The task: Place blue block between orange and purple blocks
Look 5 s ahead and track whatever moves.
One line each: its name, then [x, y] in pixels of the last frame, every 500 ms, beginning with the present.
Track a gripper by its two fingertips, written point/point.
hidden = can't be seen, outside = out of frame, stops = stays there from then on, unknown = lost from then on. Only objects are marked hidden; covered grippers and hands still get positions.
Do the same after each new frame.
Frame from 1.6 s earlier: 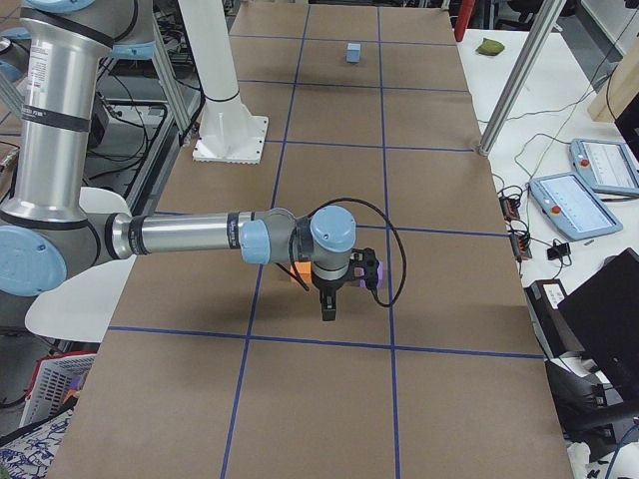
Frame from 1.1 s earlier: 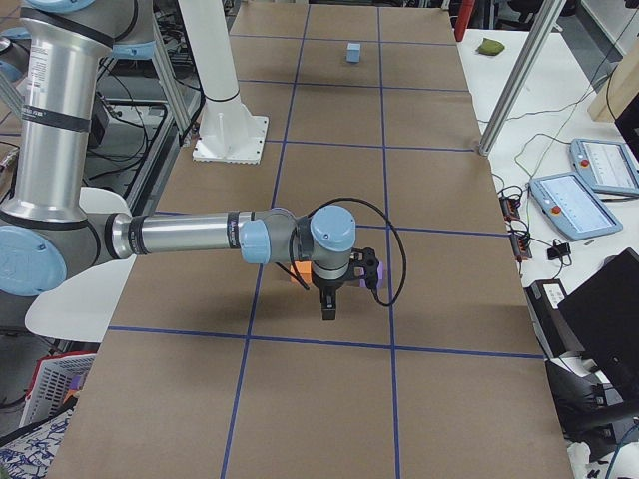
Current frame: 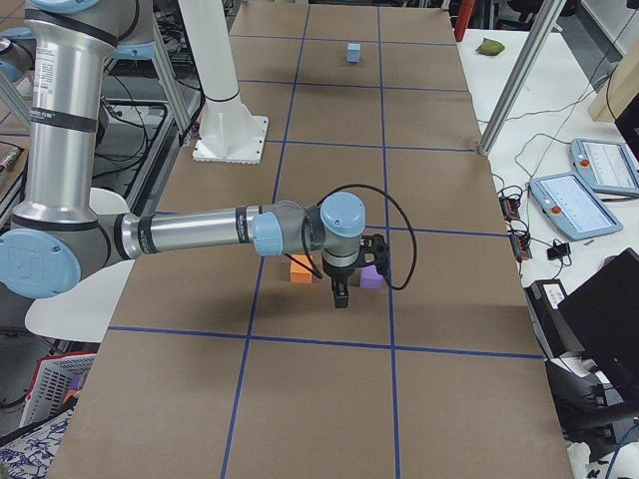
light blue block: [353, 53] [353, 53] [353, 53] [353, 53] [353, 53] [354, 58] [355, 73] [356, 87] [355, 105] [351, 129] hidden
robot's left gripper: outside [354, 11]/[348, 16] [355, 34]/[351, 40] [354, 46]/[350, 53] [351, 52]/[348, 60] [352, 57]/[350, 63] [362, 58]/[360, 63] [358, 86]/[357, 93] [346, 123]/[346, 131] [345, 137]/[345, 146] [351, 118]/[349, 132]
robot's right gripper: [335, 270]/[339, 302] [342, 258]/[346, 289] [342, 256]/[345, 287] [341, 257]/[344, 287] [341, 257]/[344, 288] [340, 258]/[343, 289] [340, 258]/[343, 289] [340, 257]/[343, 288] [340, 258]/[343, 288] [340, 257]/[343, 288] [344, 244]/[348, 274]

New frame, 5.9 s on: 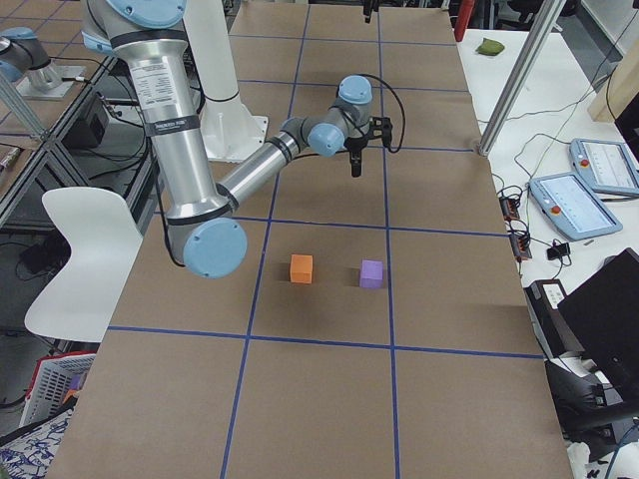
light blue block: hidden [349, 138] [349, 138] [349, 138] [350, 138] [351, 138] [353, 155] [355, 188] [354, 222] [345, 254] [339, 274]
robot's left gripper: [374, 15]/[366, 25] outside outside outside outside outside stops
robot's right gripper: [354, 151]/[356, 174] [350, 121]/[351, 139] [345, 117]/[346, 132] [347, 125]/[348, 140] [346, 133]/[347, 147] [347, 135]/[348, 144] [356, 133]/[356, 142] [360, 169]/[362, 180] [350, 212]/[351, 225] [342, 247]/[341, 262] [337, 270]/[335, 286]

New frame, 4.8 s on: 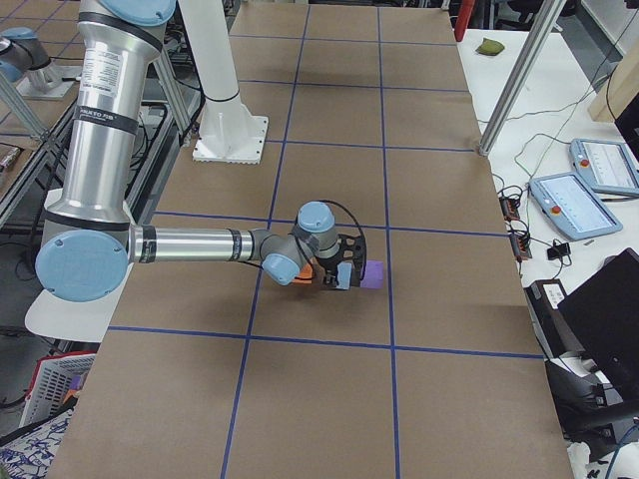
robot's right gripper: [339, 265]/[337, 281] [336, 269]/[334, 286] [334, 253]/[332, 278] [339, 254]/[342, 281] [335, 276]/[342, 306] [326, 288]/[330, 322] stops

